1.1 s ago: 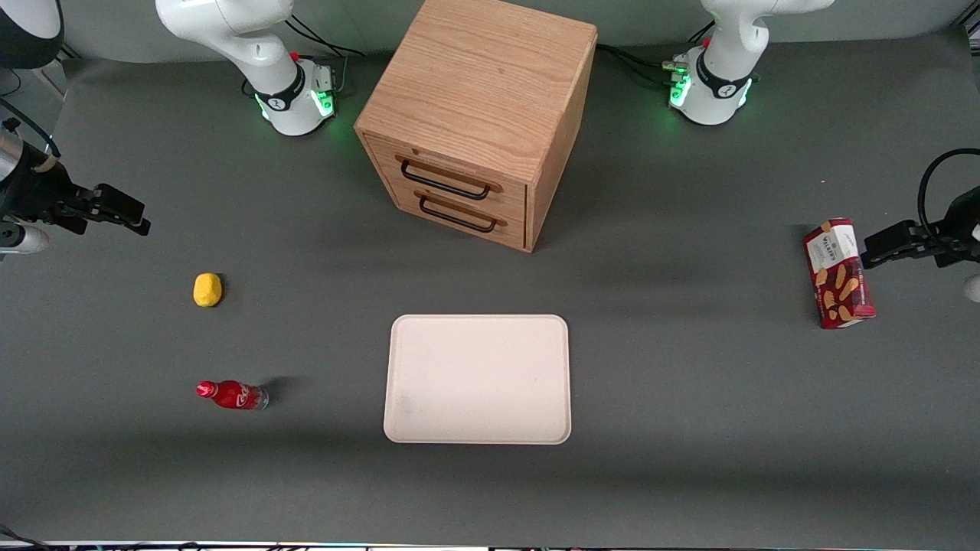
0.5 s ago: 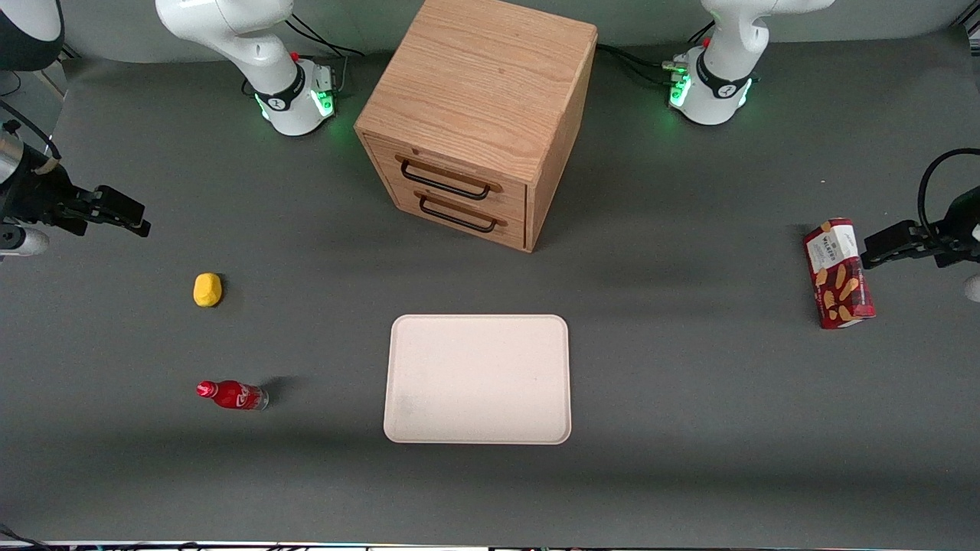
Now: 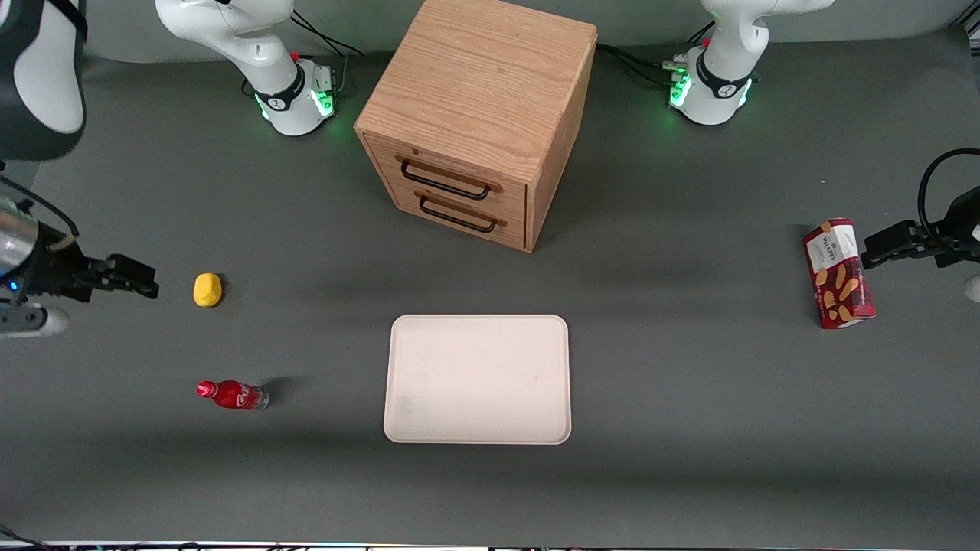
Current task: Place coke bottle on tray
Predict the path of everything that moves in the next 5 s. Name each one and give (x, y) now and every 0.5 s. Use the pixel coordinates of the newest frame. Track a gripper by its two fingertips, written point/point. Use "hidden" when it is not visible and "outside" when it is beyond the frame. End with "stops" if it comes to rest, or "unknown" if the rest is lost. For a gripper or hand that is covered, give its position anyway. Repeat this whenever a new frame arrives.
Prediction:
gripper: (94, 295)/(155, 292) (107, 369)/(167, 360) (121, 385)/(173, 380) (148, 397)/(196, 394) (170, 403)/(216, 401) (188, 400)/(232, 398) (197, 396)/(238, 394) (213, 396)/(230, 395) (207, 398)/(223, 397) (159, 386)/(179, 382) (211, 379)/(233, 376)

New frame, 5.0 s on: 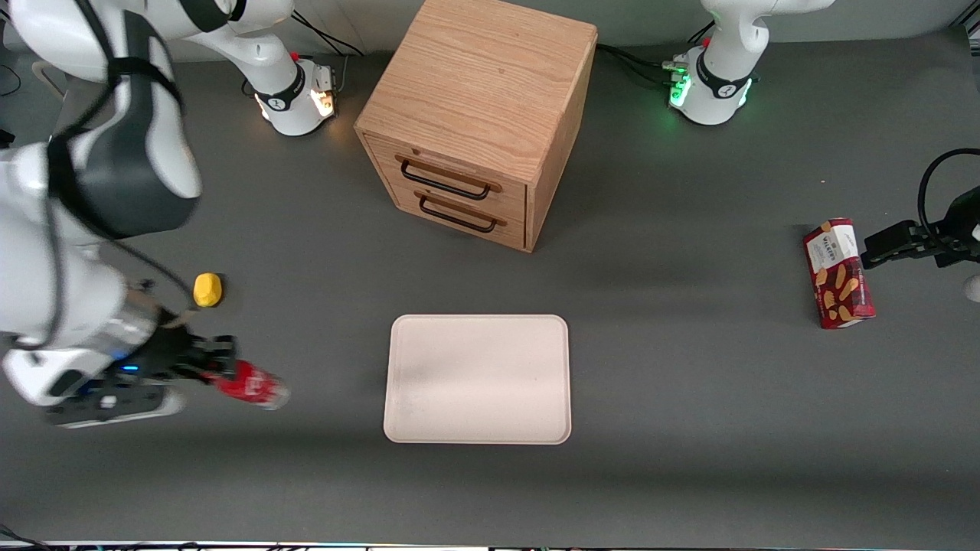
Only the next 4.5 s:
red coke bottle: (247, 383) (325, 392) (392, 400) (402, 402) stops
gripper: (213, 379)/(235, 376) (322, 393)/(342, 389) (370, 396)/(388, 393) (381, 400)/(399, 397) (385, 400)/(402, 397) (382, 405)/(409, 401) (366, 408)/(413, 401) (306, 400)/(356, 401) (218, 330)/(268, 339) (147, 237)/(198, 247)

